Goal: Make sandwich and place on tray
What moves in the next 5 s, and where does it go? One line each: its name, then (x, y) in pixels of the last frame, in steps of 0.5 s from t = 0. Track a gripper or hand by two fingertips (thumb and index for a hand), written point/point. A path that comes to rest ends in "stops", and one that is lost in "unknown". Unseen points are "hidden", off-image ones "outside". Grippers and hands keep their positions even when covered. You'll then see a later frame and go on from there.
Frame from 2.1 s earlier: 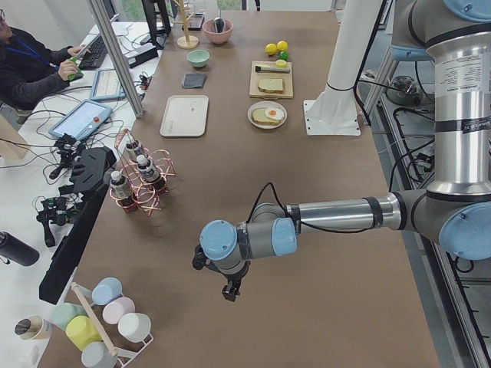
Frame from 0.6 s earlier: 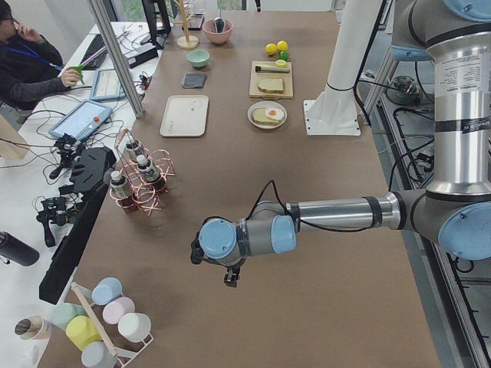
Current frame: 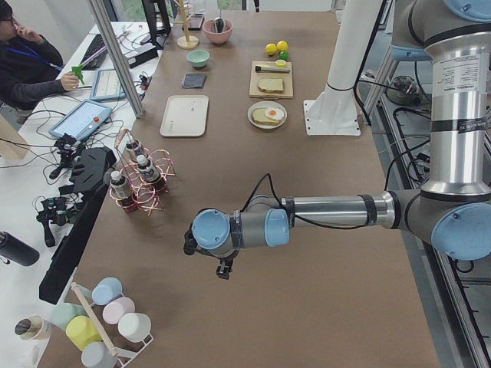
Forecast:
hand on the left: (74, 74)/(79, 79) (74, 74)/(79, 78) (71, 73)/(75, 77) (67, 71)/(70, 75) (64, 70)/(65, 74) stops
hand on the right: (18, 32)/(15, 25) (30, 39)/(26, 34) (41, 48)/(38, 45) (52, 56)/(53, 57) (62, 64)/(65, 67) stops
robot's left gripper: (229, 269)/(236, 241) (225, 260)/(233, 233) (222, 256)/(231, 229) (216, 249)/(226, 223) (202, 238)/(215, 213) (194, 229)/(209, 206) (183, 205)/(201, 185) (186, 167)/(201, 149) (207, 149)/(218, 131) (219, 143)/(227, 125) (220, 142)/(228, 125)
robot's right gripper: (259, 13)/(257, 7) (258, 13)/(257, 7) (258, 13)/(257, 7) (258, 13)/(257, 7) (258, 13)/(257, 7) (256, 12)/(255, 7) (249, 11)/(246, 5) (242, 18)/(239, 13) (245, 40)/(244, 36) (256, 63)/(257, 59) (263, 78)/(264, 74)

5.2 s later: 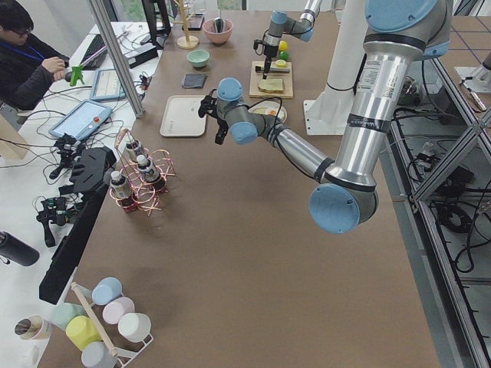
plain bread slice: (271, 85) (271, 85) (269, 84) (267, 81) (265, 83) (265, 93) (270, 106) (269, 110) stops
robot's right gripper: (264, 80)/(264, 76) (267, 82)/(267, 79) (267, 82)/(267, 80) (264, 78)/(264, 78) (260, 76)/(260, 76) (263, 87)/(263, 87) (268, 101)/(268, 100) (267, 104)/(267, 103) (265, 104)/(265, 104) (263, 106)/(263, 106) (259, 103)/(259, 97)

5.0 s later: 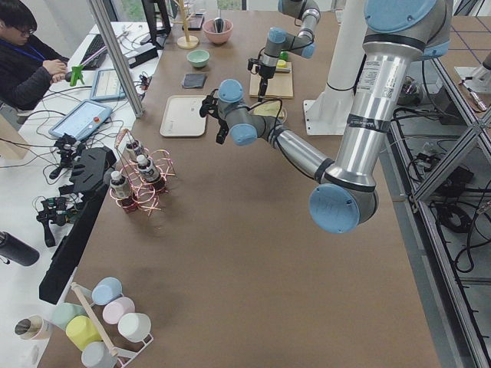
round white plate: (267, 115) (267, 115) (267, 115) (267, 115) (267, 115) (267, 115) (267, 115) (268, 115) (268, 114) (265, 113) (253, 111)
robot's left gripper: (222, 142)/(230, 124) (229, 133)/(235, 115) (242, 123)/(246, 106) (253, 120)/(256, 103) (256, 123)/(259, 107) (259, 130)/(262, 115) (260, 133)/(262, 123) (261, 131)/(262, 126) (263, 131)/(264, 125) (264, 128)/(264, 127) (251, 125)/(251, 124)
robot's right gripper: (259, 102)/(259, 97) (243, 80)/(245, 73) (234, 53)/(234, 46) (239, 24)/(237, 17) (244, 4)/outside (248, 2)/outside stops

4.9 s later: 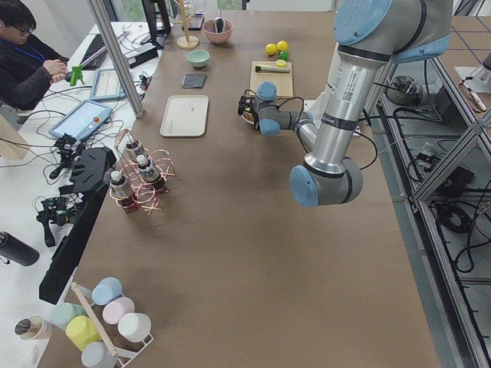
plain bread slice: (261, 108) hidden hidden hidden (181, 108) stops
round white plate: (260, 112) (234, 107) (214, 106) (201, 108) (187, 110) (181, 111) stops
bread slice with fried egg: (260, 113) hidden hidden hidden (181, 113) stops
robot's left gripper: (256, 126)/(256, 125) (234, 121)/(234, 120) (205, 117)/(205, 117) (188, 119)/(188, 119) (180, 121)/(180, 121) (177, 123)/(178, 116) (184, 124)/(187, 109) (210, 125)/(213, 108) (220, 146)/(225, 128) (199, 191)/(212, 172) (195, 254)/(208, 229)

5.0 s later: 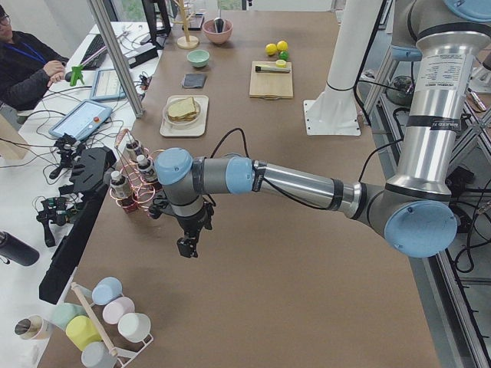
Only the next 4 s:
hand on the left: (63, 72)/(64, 75) (63, 72)/(64, 75) (63, 72)/(64, 75) (64, 72)/(66, 75) (68, 72)/(71, 76) (72, 72)/(77, 77) stops
hand on the right: (61, 66)/(65, 69) (61, 66)/(65, 69) (61, 66)/(65, 69) (63, 65)/(67, 67) (67, 62)/(72, 61) (72, 59)/(76, 56) (76, 56)/(81, 50) (79, 51)/(85, 44) (81, 48)/(88, 41)
robot's left gripper: (195, 254)/(208, 229) (208, 275)/(218, 248) (216, 283)/(226, 255) (221, 283)/(230, 255) (220, 282)/(230, 254) (219, 276)/(229, 248) (217, 272)/(228, 244) stops

